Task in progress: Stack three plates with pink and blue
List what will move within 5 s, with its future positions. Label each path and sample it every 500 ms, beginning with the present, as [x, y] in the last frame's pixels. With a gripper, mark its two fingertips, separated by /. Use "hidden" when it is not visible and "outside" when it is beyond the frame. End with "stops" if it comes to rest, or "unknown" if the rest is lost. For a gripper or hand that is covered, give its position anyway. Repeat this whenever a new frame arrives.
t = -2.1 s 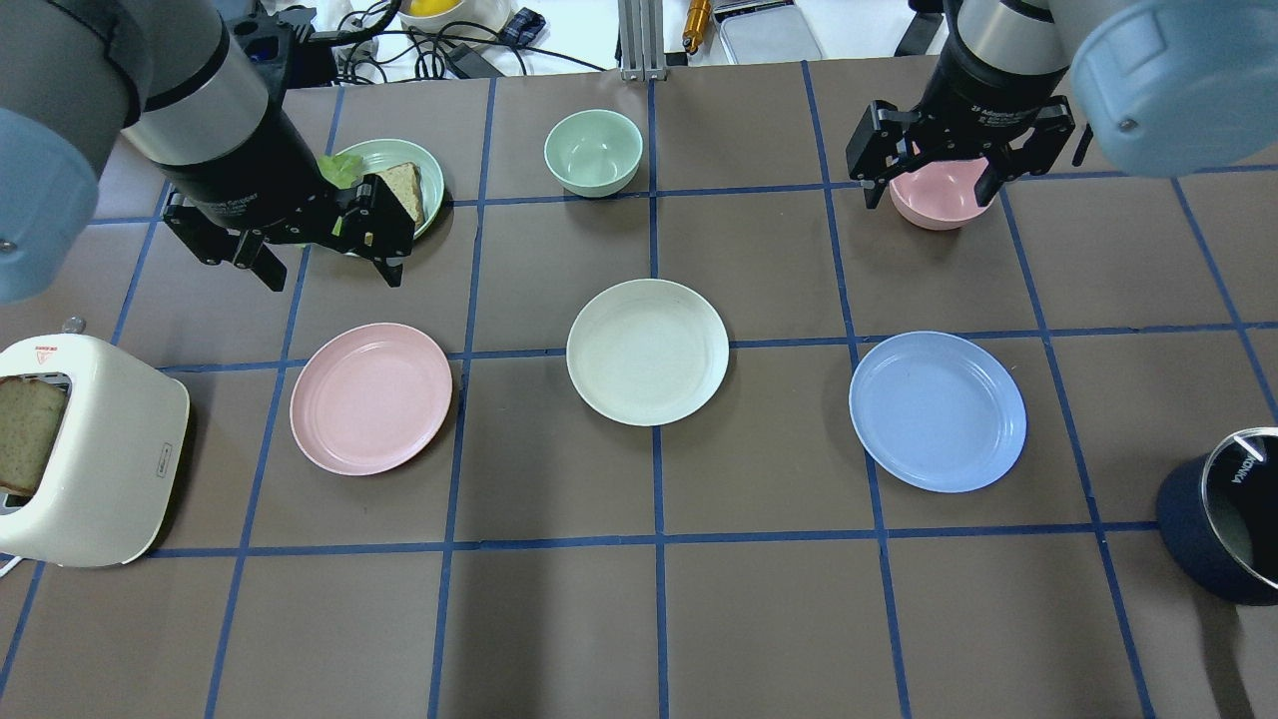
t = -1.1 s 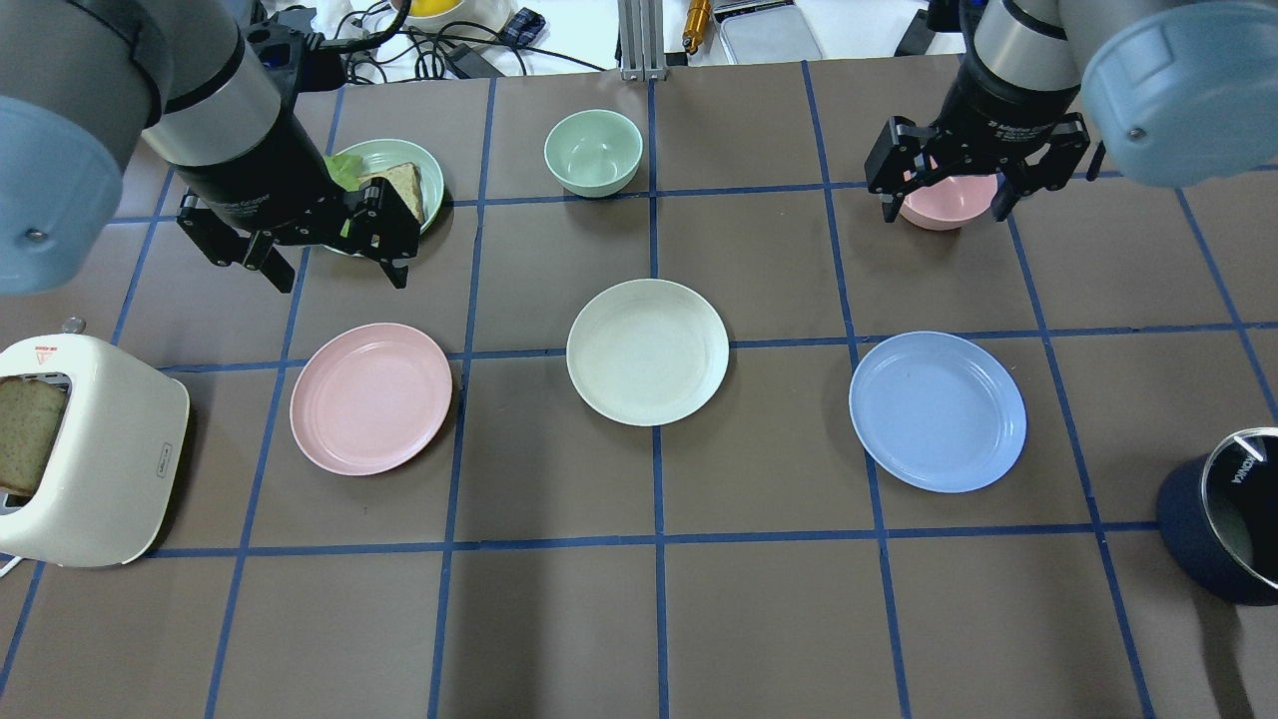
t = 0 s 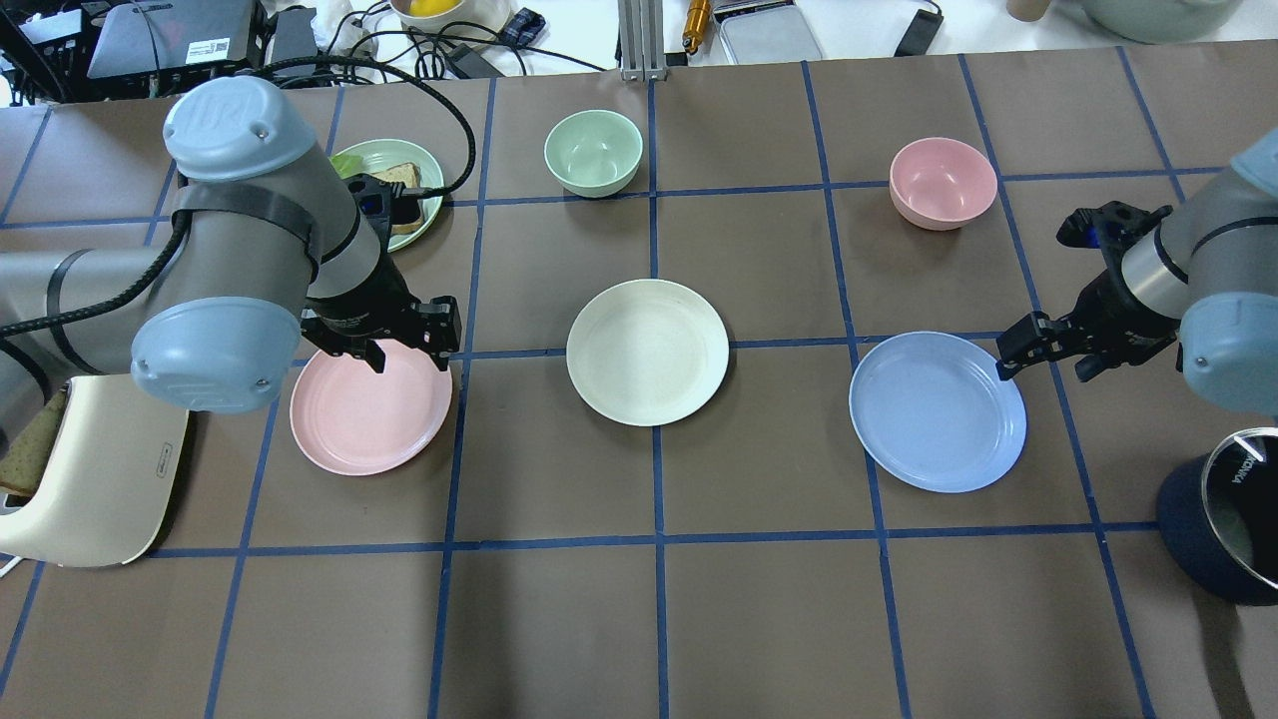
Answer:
pink plate: [371, 397] [371, 397] [371, 397] [371, 397] [371, 397] [370, 397] [366, 395] [360, 392] [353, 382] [342, 357] [366, 311]
blue plate: [937, 411] [937, 411] [937, 411] [937, 411] [937, 416] [941, 415] [950, 389] [959, 367] [975, 339] stops
robot's left gripper: [381, 365]/[445, 362] [405, 380]/[449, 378] [413, 381]/[455, 381] [420, 379]/[460, 379] [423, 386]/[460, 386] [428, 392]/[461, 391] [440, 391]/[453, 391] [439, 392]/[444, 392] [427, 380]/[431, 380] [418, 350]/[422, 351] [445, 307]/[449, 307]
robot's right gripper: [1002, 370]/[1076, 372] [997, 406]/[1059, 409] [991, 414]/[1046, 416] [987, 420]/[1041, 420] [1002, 423]/[1019, 422] [1011, 418]/[1016, 418] [1022, 387]/[1026, 388] [1040, 358]/[1043, 359] [1056, 334]/[1059, 335] stops

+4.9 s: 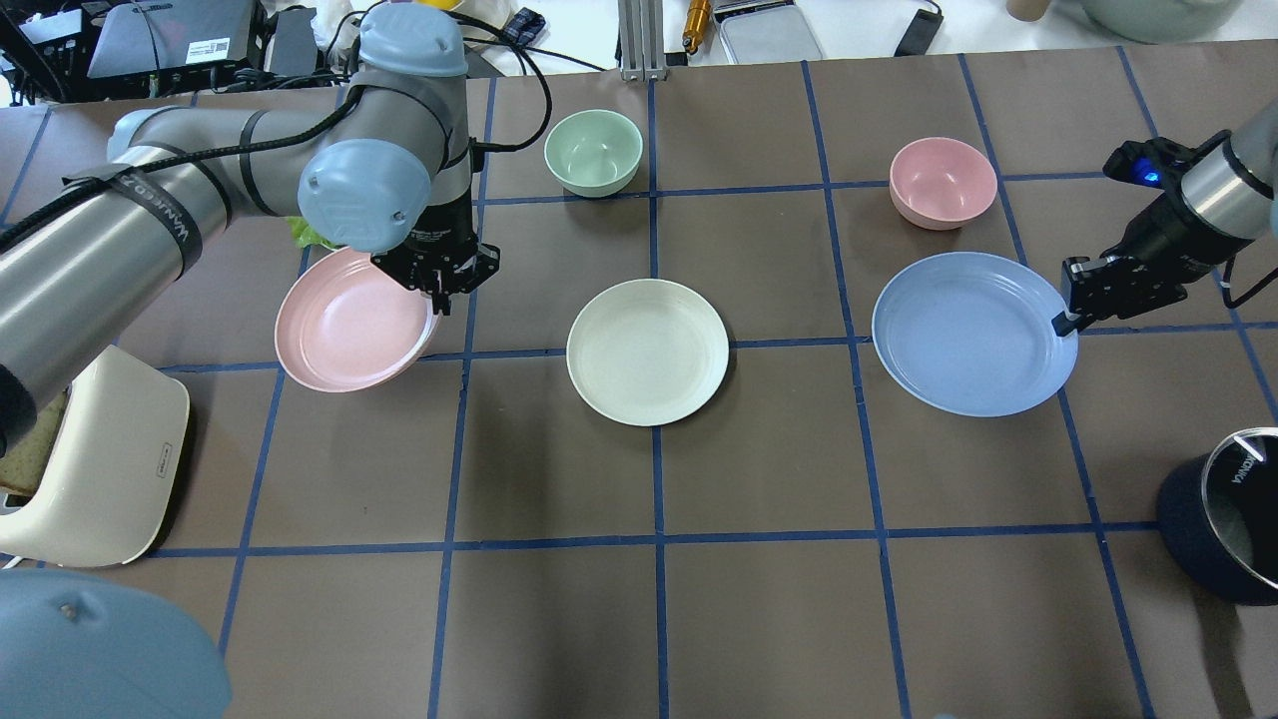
pink plate: [357, 316] [429, 286] [507, 280] [572, 290] [600, 312] [619, 326] [629, 331] [636, 339] [642, 341] stops
robot's left gripper: [438, 313]/[442, 313] [513, 280]/[517, 280] [593, 277]/[597, 277] [654, 292]/[657, 293] [679, 317]/[682, 317] [697, 327]/[701, 327] [710, 331]/[713, 331] [713, 336]/[716, 336] [720, 335]/[723, 335] [718, 339]/[721, 339] [705, 336]/[736, 339]

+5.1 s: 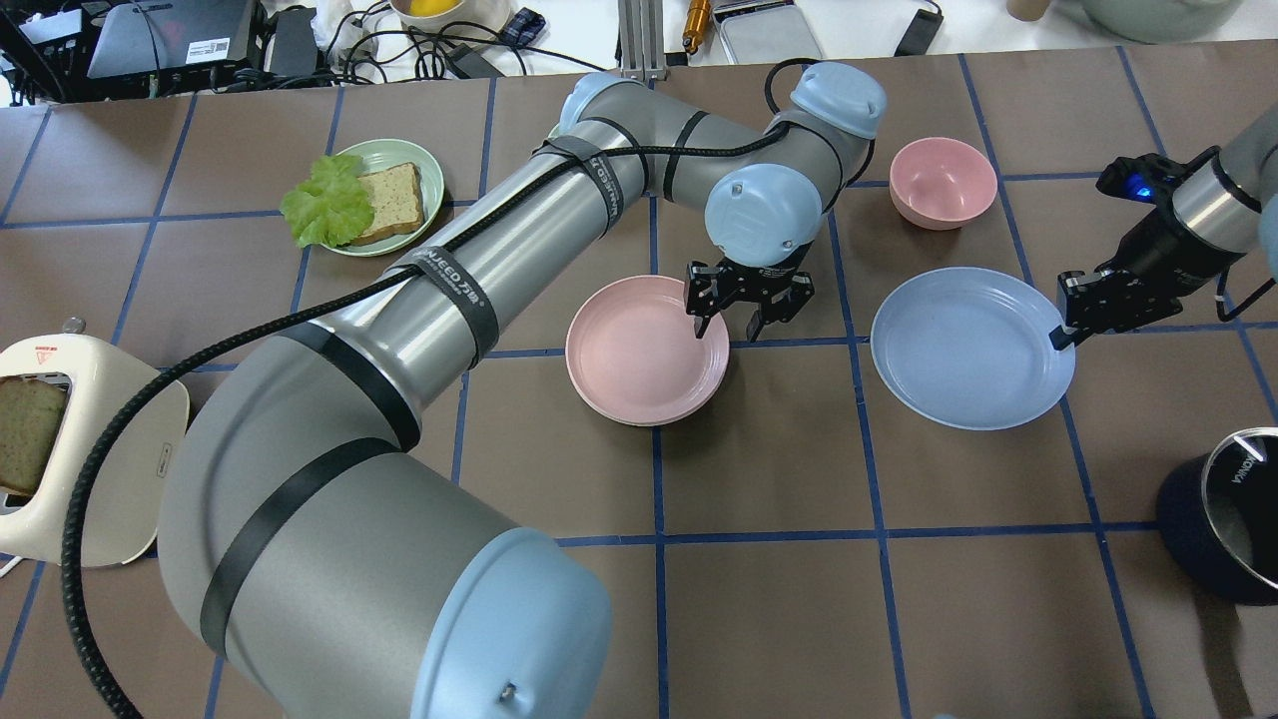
blue plate: [972, 347] [972, 347] [902, 342] [820, 333] [729, 321] [670, 329] [654, 330] [649, 340] stops
robot's left gripper: [702, 334]/[741, 337] [681, 285]/[754, 289] [610, 202]/[694, 204] [510, 154]/[600, 157] [409, 172]/[498, 178] [319, 216]/[408, 223] [253, 265]/[345, 270] [229, 283]/[322, 285] [227, 242]/[322, 245] [250, 222]/[342, 220] [251, 217]/[343, 214]
robot's right gripper: [1055, 344]/[1059, 345] [1055, 343]/[1059, 344] [1008, 339]/[1012, 340] [904, 335]/[907, 336] [804, 326]/[808, 327] [748, 339]/[752, 340] [728, 341]/[732, 342] [716, 333]/[734, 338] [715, 266]/[786, 279] [791, 200]/[878, 202] [878, 207]/[981, 205]

